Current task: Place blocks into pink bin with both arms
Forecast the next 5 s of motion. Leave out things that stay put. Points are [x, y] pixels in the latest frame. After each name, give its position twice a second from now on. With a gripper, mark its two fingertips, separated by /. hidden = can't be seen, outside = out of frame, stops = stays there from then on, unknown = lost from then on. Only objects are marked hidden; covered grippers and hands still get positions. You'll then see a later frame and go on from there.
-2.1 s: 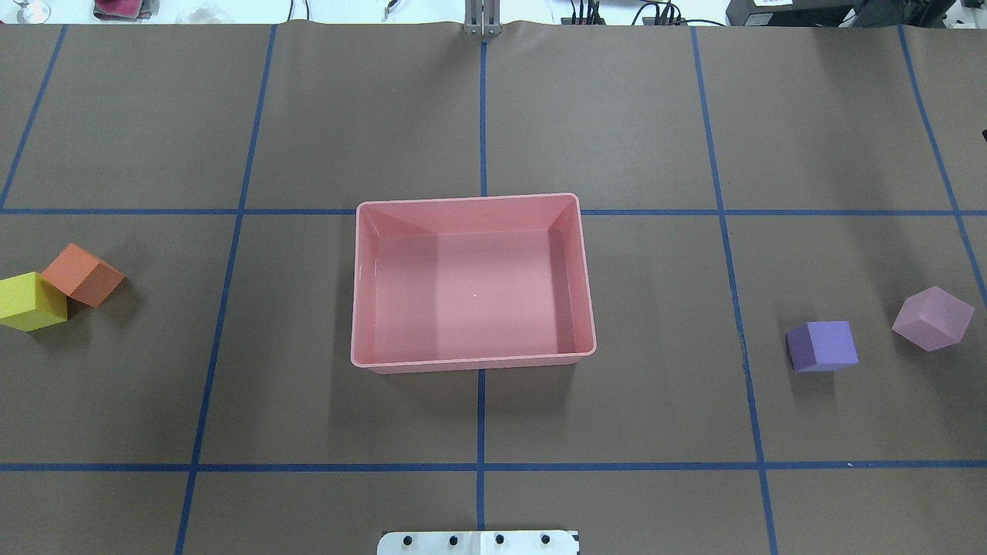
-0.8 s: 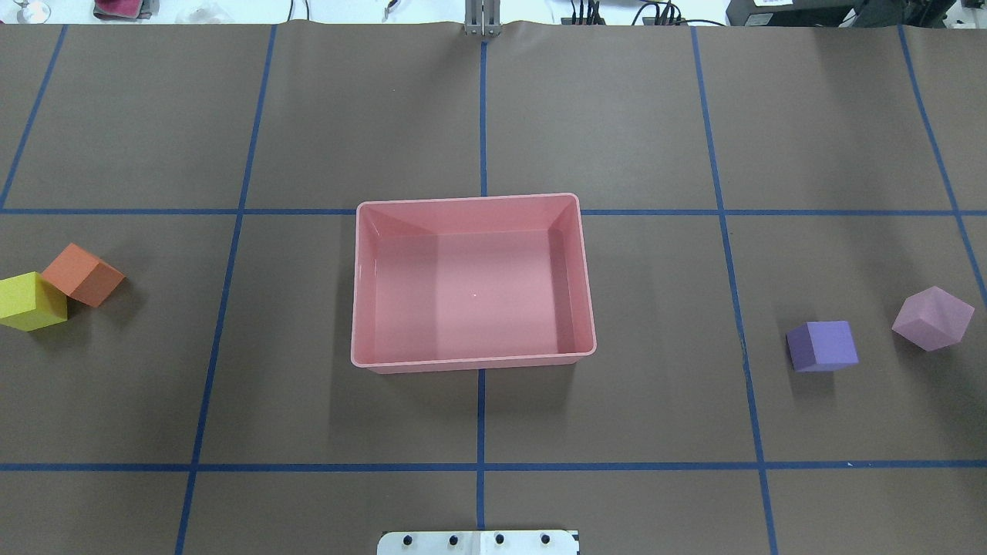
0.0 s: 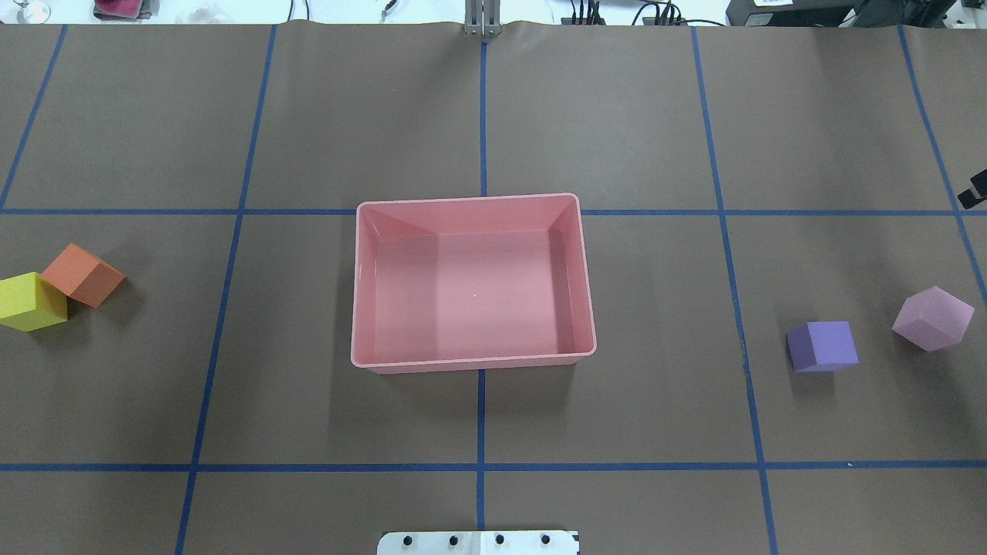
pink block: [933, 318] [933, 318] [933, 318] [933, 318] [933, 318] [929, 319] [923, 322] [868, 268] [798, 230] [697, 255] [599, 278]
robot's left gripper: outside outside outside outside outside outside outside outside/[8, 262] outside/[36, 267] [33, 237]/[82, 257] [42, 235]/[89, 256]
robot's right gripper: [962, 204]/outside [934, 258]/[985, 242] [941, 322]/[984, 292] [930, 333]/[960, 297] [932, 331]/[957, 291] [932, 333]/[956, 294] [924, 336]/[942, 309] [863, 284]/[890, 268] [786, 228]/[819, 223] [680, 265]/[716, 269] [580, 277]/[620, 284]

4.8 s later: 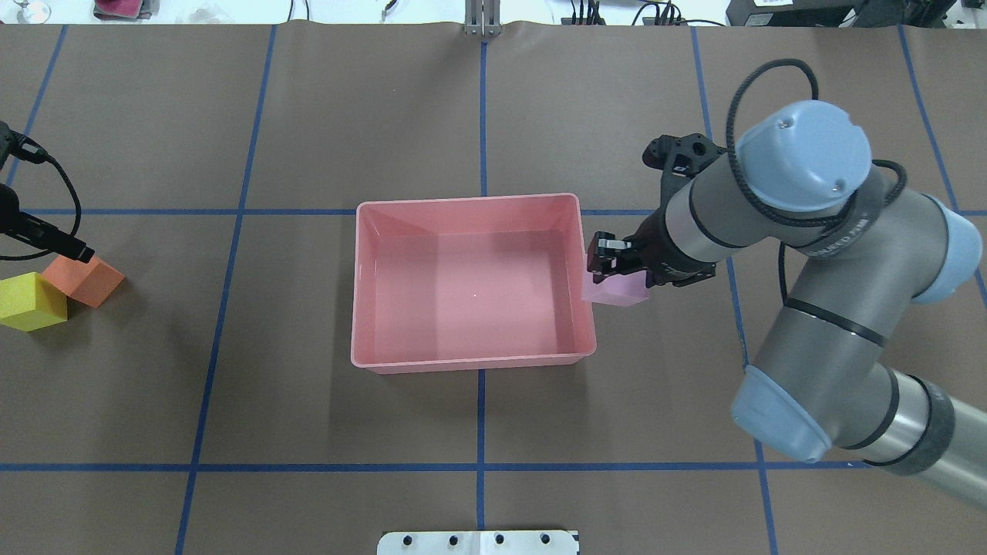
pink block: [618, 279] [563, 287] [520, 308] stops
orange block: [83, 274] [83, 274] [83, 274] [84, 275] [85, 276] [87, 276] [134, 256] [217, 226] [320, 207] [374, 240] [417, 270]
robot's left gripper: [42, 235]/[89, 256] [43, 238]/[90, 259] [55, 248]/[100, 271] [59, 257]/[104, 281] [57, 259]/[102, 282] [65, 265]/[98, 282] [103, 259]/[129, 269] [189, 209]/[220, 210] [307, 205]/[343, 199] [368, 245]/[404, 241] [398, 268]/[433, 264]
robot's right gripper: [602, 277]/[641, 283] [535, 284]/[576, 289] [511, 311]/[565, 315] [505, 313]/[568, 317] [506, 312]/[569, 316] [534, 281]/[598, 290] [677, 253]/[743, 266] [784, 291]/[852, 294] [805, 307]/[868, 307] [801, 323]/[862, 323] [793, 341]/[853, 340]

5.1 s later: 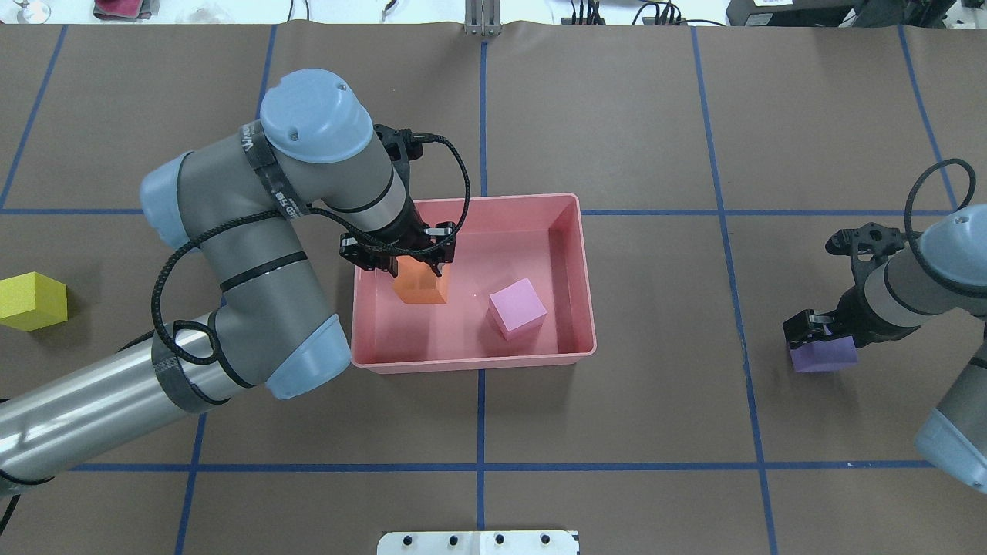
orange block: [421, 276] [428, 286] [444, 296] stops
purple block: [822, 345] [816, 342] [777, 318] [651, 261] [521, 297] [492, 320] [469, 340] [474, 342] stops
robot's left gripper: [402, 272]/[437, 269] [402, 280]/[451, 276] [345, 263]/[408, 258] [149, 241]/[210, 250] [6, 238]/[67, 252] outside/[32, 260] outside/[27, 270] outside/[30, 270] outside/[32, 272] outside/[42, 280] [2, 296]/[59, 287]
robot's right gripper: [793, 343]/[853, 342] [799, 346]/[844, 345] [754, 313]/[793, 314] [627, 240]/[672, 248] [494, 288]/[537, 302] [452, 325]/[493, 338] [451, 333]/[491, 346] [446, 331]/[504, 350] [467, 309]/[530, 331] [542, 255]/[606, 281] [565, 237]/[628, 264]

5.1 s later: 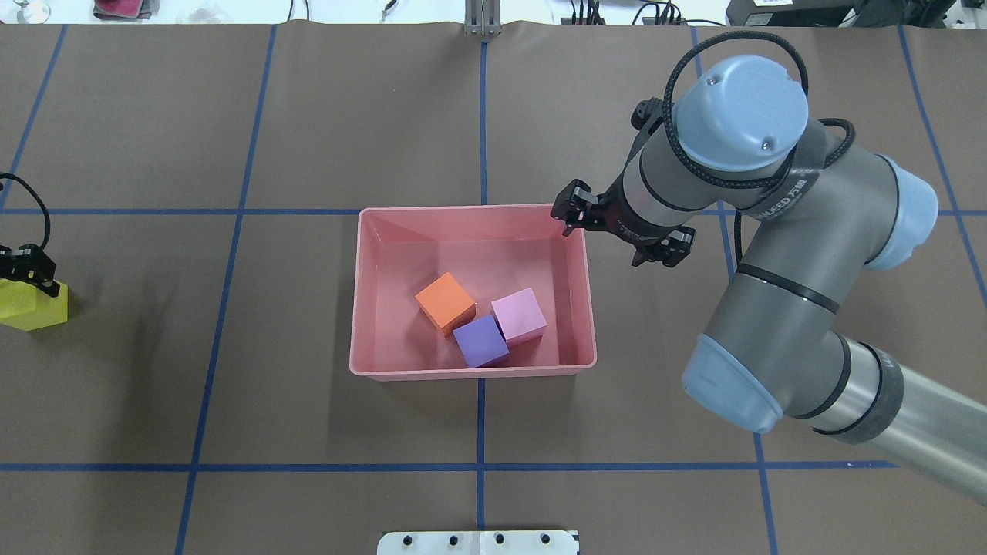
yellow block: [31, 301] [84, 274] [210, 233] [336, 240] [406, 286] [407, 318] stops
robot's left gripper: [9, 297]/[59, 290] [64, 279]/[98, 269] [198, 230]/[230, 212] [335, 236]/[367, 212] [389, 289]/[421, 265] [390, 324]/[422, 302] [366, 334]/[419, 299] [316, 282]/[377, 249] [153, 218]/[219, 218] outside/[18, 217] outside
robot's right gripper: [569, 233]/[632, 259] [619, 213]/[684, 237] [712, 221]/[779, 232] [751, 220]/[818, 225] [752, 218]/[819, 222] [750, 217]/[817, 223] [748, 218]/[815, 223] [753, 206]/[819, 213] [853, 185]/[920, 186] [964, 196]/outside outside

